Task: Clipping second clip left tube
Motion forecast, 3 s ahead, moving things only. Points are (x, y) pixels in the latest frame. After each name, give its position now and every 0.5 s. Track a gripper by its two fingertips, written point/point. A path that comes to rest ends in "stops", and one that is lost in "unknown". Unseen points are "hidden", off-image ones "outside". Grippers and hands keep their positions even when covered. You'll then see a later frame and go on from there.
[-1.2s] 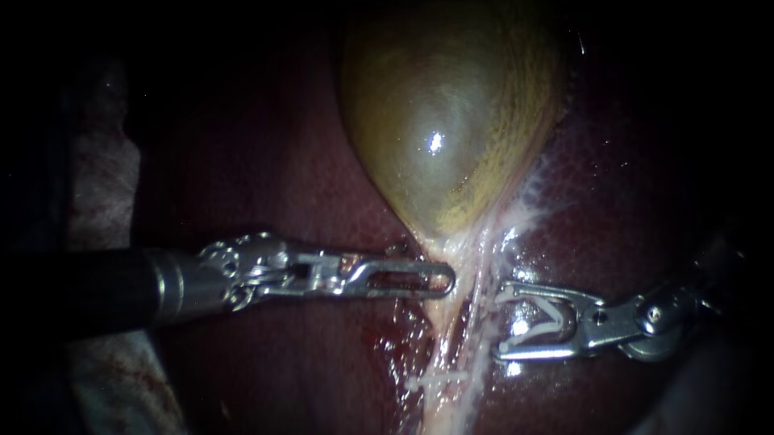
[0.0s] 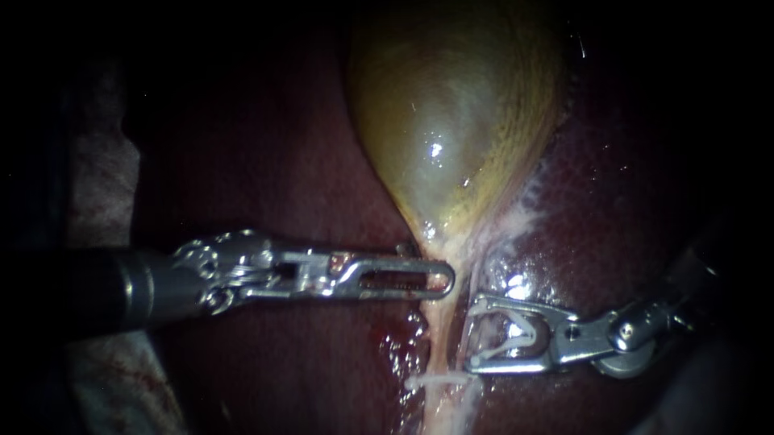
white surgical clip: (505, 334) (496, 341) (486, 348) (468, 355) (447, 362) (444, 365) (441, 369)
right gripper: (474, 297)/(464, 369) (465, 307)/(455, 375) (456, 316)/(446, 382) (438, 325)/(430, 387) (417, 335)/(412, 393) (412, 344)/(408, 386) (406, 359)/(404, 377)

